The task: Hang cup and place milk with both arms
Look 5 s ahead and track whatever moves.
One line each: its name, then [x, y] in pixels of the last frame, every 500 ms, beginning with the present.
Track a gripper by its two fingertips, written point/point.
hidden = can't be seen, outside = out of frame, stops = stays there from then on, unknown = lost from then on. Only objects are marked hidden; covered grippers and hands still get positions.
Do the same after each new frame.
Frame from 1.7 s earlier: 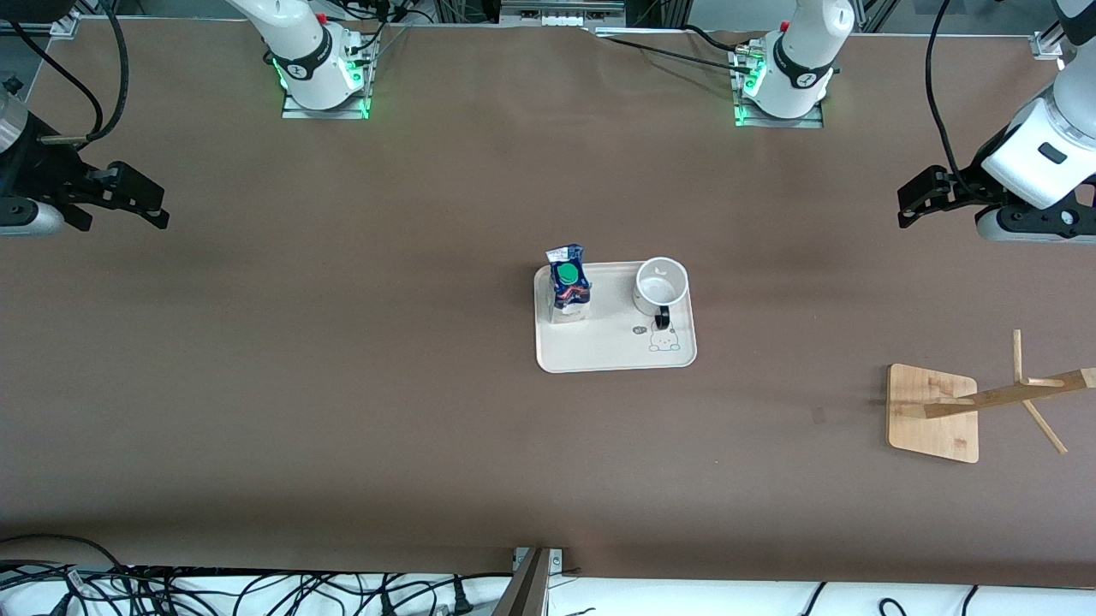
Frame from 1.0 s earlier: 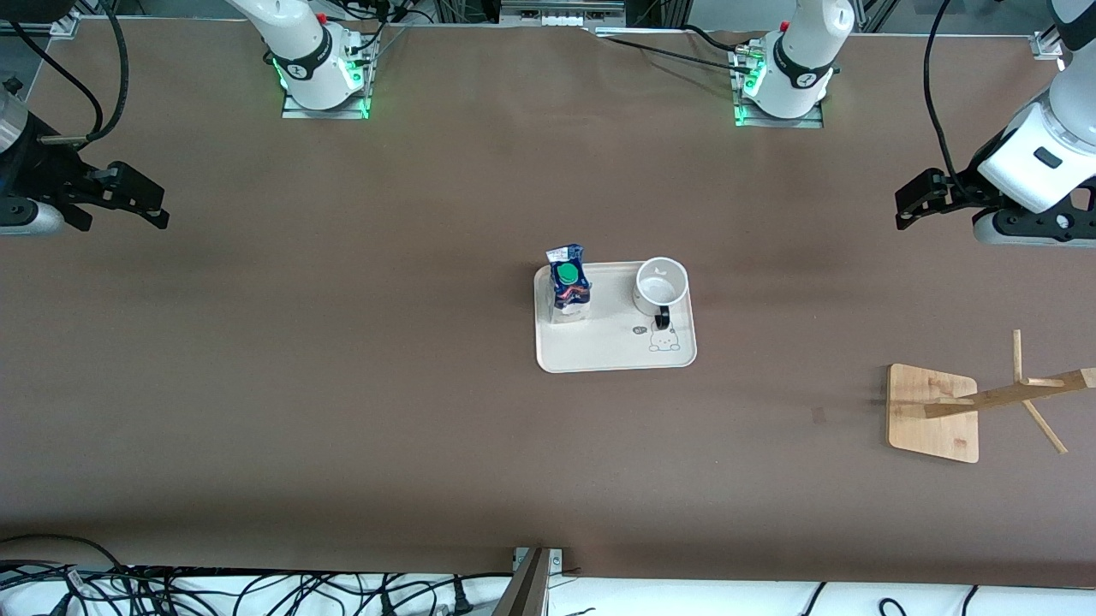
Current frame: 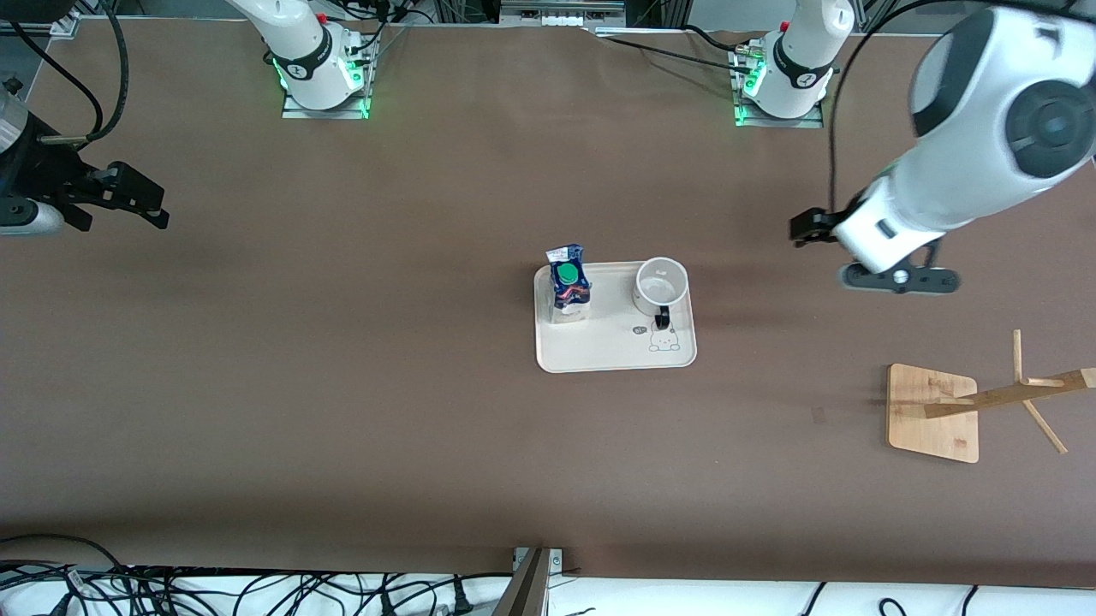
white smiley mug: [661, 287] [661, 287] [661, 287] [661, 287] [661, 287] [690, 294] [754, 316] [875, 348] [950, 357] [984, 353] [1009, 378]
robot's left gripper: [802, 239]/[864, 244] [754, 246]/[814, 246] [683, 263]/[738, 259] [629, 276]/[676, 268] [630, 287]/[657, 283] [640, 289]/[644, 288] [718, 306]/[722, 305] [866, 333]/[870, 333] [930, 339]/[934, 338] [965, 334]/[970, 333] [1001, 332]/[1006, 332]
robot's right gripper: [92, 225]/[162, 223] [92, 225]/[162, 223] [92, 225]/[162, 223] [92, 225]/[162, 223] [92, 225]/[162, 223] [92, 225]/[162, 223] [92, 225]/[162, 223] [98, 225]/[168, 223] [178, 243]/[244, 233] [375, 264]/[432, 243] [519, 281]/[570, 262]

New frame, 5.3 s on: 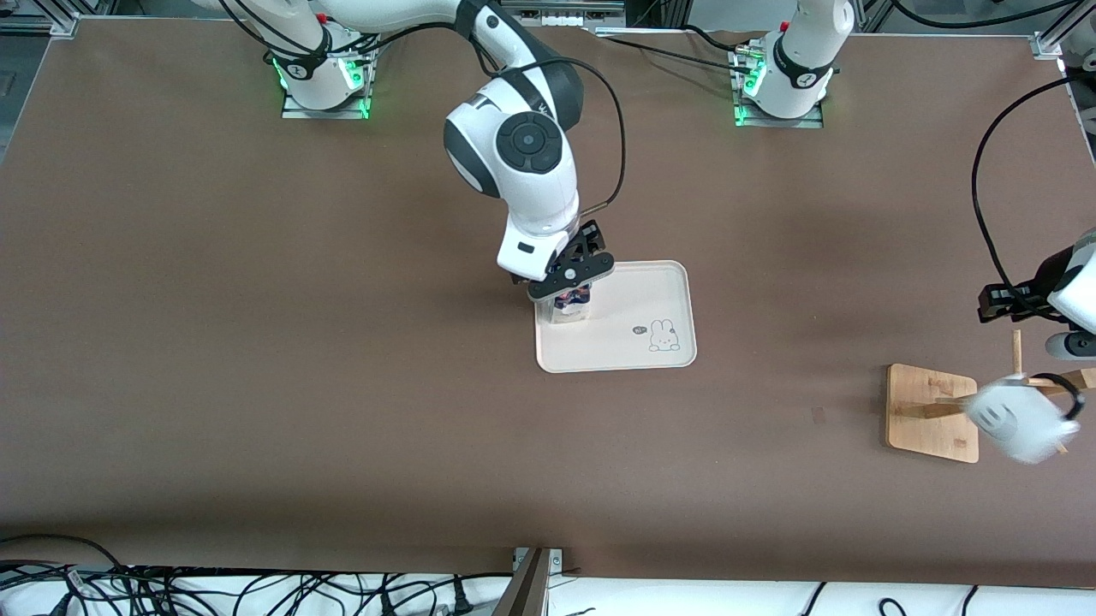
white smiley mug: [1022, 419] [1005, 366] [1006, 385] stops
blue and white milk carton: [569, 282] [569, 282] [555, 289] [523, 300] [426, 326] [344, 334] [316, 332] [315, 322] stops
robot's left gripper: [986, 316]/[1010, 315] [994, 298]/[1069, 296] [955, 293]/[1030, 298] [928, 270]/[999, 276] [924, 233]/[996, 239] [928, 240]/[1000, 244] stops
robot's right gripper: [534, 282]/[583, 263] [545, 275]/[592, 258] [545, 287]/[576, 276] [533, 281]/[544, 278] [417, 322]/[428, 319] [324, 343]/[335, 341] [299, 336]/[312, 334] [277, 334]/[315, 330] [254, 346]/[303, 339] [198, 311]/[256, 302] [140, 227]/[206, 218]

